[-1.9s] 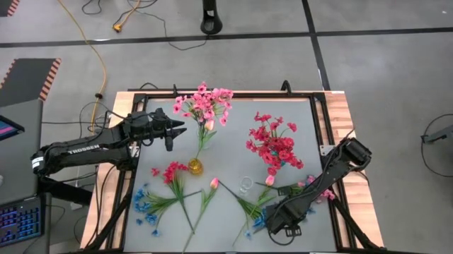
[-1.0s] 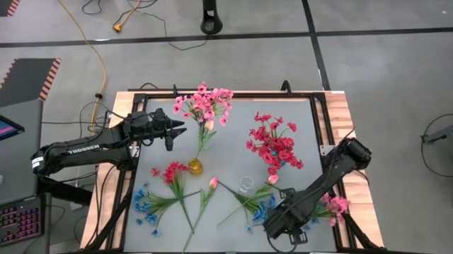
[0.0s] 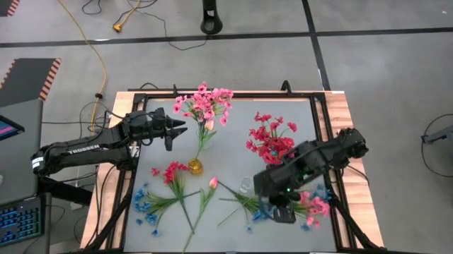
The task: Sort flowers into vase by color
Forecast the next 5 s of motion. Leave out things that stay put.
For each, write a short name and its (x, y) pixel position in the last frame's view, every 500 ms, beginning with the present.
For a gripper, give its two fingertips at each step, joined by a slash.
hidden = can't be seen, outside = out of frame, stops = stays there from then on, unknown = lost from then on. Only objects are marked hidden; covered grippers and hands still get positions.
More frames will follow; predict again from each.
pink flower bunch: (289, 207) (251, 182) (213, 149) (200, 136) (189, 124) (179, 115) (177, 111) (178, 107) (180, 104) (172, 101) (163, 98)
robot's left gripper: (186, 123)/(187, 128) (184, 118)/(185, 124) (180, 116)/(181, 122) (168, 115)/(165, 121) (167, 117)/(161, 121) (175, 111)/(170, 113) (177, 113)/(172, 116) (181, 115)/(176, 119) (187, 113)/(183, 116) (188, 114)/(186, 115) (186, 114)/(186, 114)
robot's right gripper: (272, 203)/(272, 203) (242, 178)/(242, 178) (211, 144)/(211, 144) (205, 132)/(205, 131) (203, 141)/(203, 141) (191, 134)/(191, 134) (185, 131)/(185, 131) (185, 127)/(185, 127) (185, 128)/(185, 128) (185, 130)/(184, 129) (186, 129)/(182, 123)

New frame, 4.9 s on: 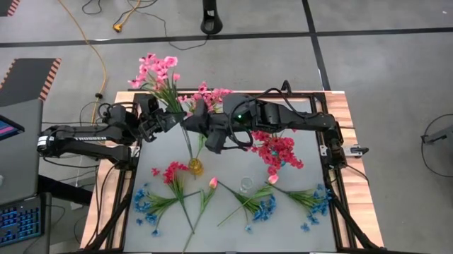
pink flower bunch: (166, 99) (154, 96) (132, 93) (139, 93) (142, 99) (148, 105) (163, 105) (167, 106) stops
robot's left gripper: (187, 114)/(187, 114) (178, 113)/(178, 113) (162, 105)/(162, 106) (167, 103)/(167, 103) (164, 107)/(164, 107) (173, 108)/(173, 108) (184, 110)/(184, 111) (192, 117)/(193, 118) (192, 118)/(196, 125) (193, 119)/(196, 125) (187, 114)/(190, 119)
robot's right gripper: (186, 127)/(183, 123) (194, 118)/(192, 110) (236, 102)/(236, 90) (264, 105)/(263, 94) (261, 104)/(260, 94) (266, 99)/(268, 90) (270, 98)/(272, 90) stops

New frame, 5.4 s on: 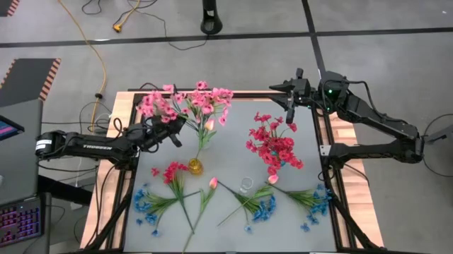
pink flower bunch: (166, 109) (179, 111) (178, 111) (178, 109) (182, 111) (183, 113) (180, 112) (178, 111) stops
robot's left gripper: (188, 116)/(188, 116) (196, 119)/(196, 119) (197, 121)/(198, 124) (195, 119)/(198, 124) (197, 120)/(197, 121) (197, 123)/(197, 123) (191, 117)/(194, 123) (175, 124)/(179, 133) (172, 149)/(173, 155) (166, 171)/(169, 171) (163, 187)/(170, 187)
robot's right gripper: (267, 96)/(269, 88) (267, 96)/(269, 88) (267, 96)/(269, 88) (267, 96)/(269, 88) (267, 96)/(269, 88) (267, 96)/(269, 88) (268, 93)/(270, 84) (273, 91)/(276, 82) (273, 91)/(276, 83) (273, 94)/(275, 86) (280, 99)/(282, 91)

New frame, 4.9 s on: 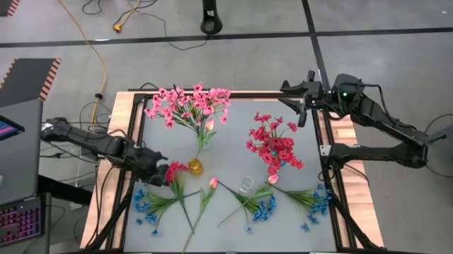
red flower bunch: (176, 188) (176, 188) (177, 187) (178, 186) (179, 183) (178, 173) (179, 168) (182, 159) (205, 148) (238, 139) (256, 138)
robot's left gripper: (161, 186)/(168, 186) (169, 190)/(177, 189) (174, 190)/(182, 189) (178, 186)/(183, 186) (182, 185)/(182, 185) (181, 174)/(181, 174) (183, 173)/(183, 173) (188, 164)/(188, 164) (213, 150)/(213, 150) (247, 147)/(247, 147) (255, 142)/(255, 142)
robot's right gripper: (278, 99)/(280, 90) (281, 105)/(283, 97) (281, 106)/(283, 98) (282, 107)/(283, 99) (282, 109)/(284, 101) (282, 109)/(284, 101) (282, 109)/(284, 101) (287, 100)/(289, 92) (286, 119)/(283, 111) (270, 146)/(265, 137) (259, 157)/(255, 147)

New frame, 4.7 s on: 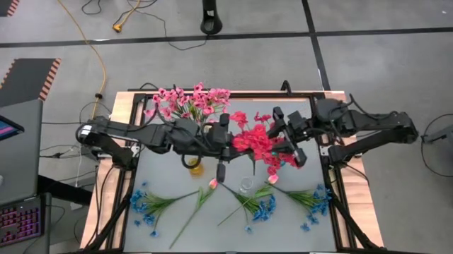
red flower bunch: (252, 141) (258, 135) (262, 137) (261, 139) (260, 140) (261, 143) (281, 130) (306, 114) (319, 112) (314, 111) (293, 116)
robot's left gripper: (254, 148)/(254, 148) (255, 141)/(255, 141) (255, 141)/(255, 141) (255, 140)/(255, 140) (255, 141)/(255, 141) (255, 142)/(255, 143) (246, 143)/(245, 153) (243, 145)/(242, 155) (243, 146)/(242, 155) (250, 127)/(251, 136) (265, 129)/(267, 137)
robot's right gripper: (263, 149)/(258, 140) (255, 160)/(250, 150) (251, 160)/(246, 150) (248, 154)/(245, 144) (247, 150)/(246, 145) (247, 147)/(246, 147) (272, 140)/(272, 140) (302, 128)/(302, 128) (312, 124)/(312, 124) (305, 123)/(304, 123) (284, 128)/(284, 128)

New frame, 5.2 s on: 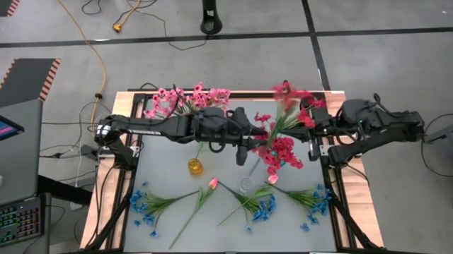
red flower bunch: (285, 119) (281, 128) (285, 124) (285, 124) (285, 121) (287, 118) (285, 107) (283, 97) (285, 93) (280, 104) (282, 113)
robot's left gripper: (267, 133)/(268, 141) (268, 140)/(268, 147) (265, 142)/(265, 148) (264, 143)/(265, 148) (265, 146)/(265, 151) (265, 147)/(265, 147) (266, 145)/(266, 145) (263, 129)/(263, 129) (265, 127)/(265, 127) (264, 130)/(264, 130) (264, 130)/(264, 134)
robot's right gripper: (279, 130)/(279, 130) (278, 134)/(278, 134) (278, 134)/(277, 134) (278, 134)/(278, 133) (277, 131)/(277, 131) (277, 132)/(277, 130) (278, 136)/(278, 134) (278, 138)/(276, 127) (271, 133)/(269, 118) (261, 128)/(261, 116) (265, 122)/(265, 121)

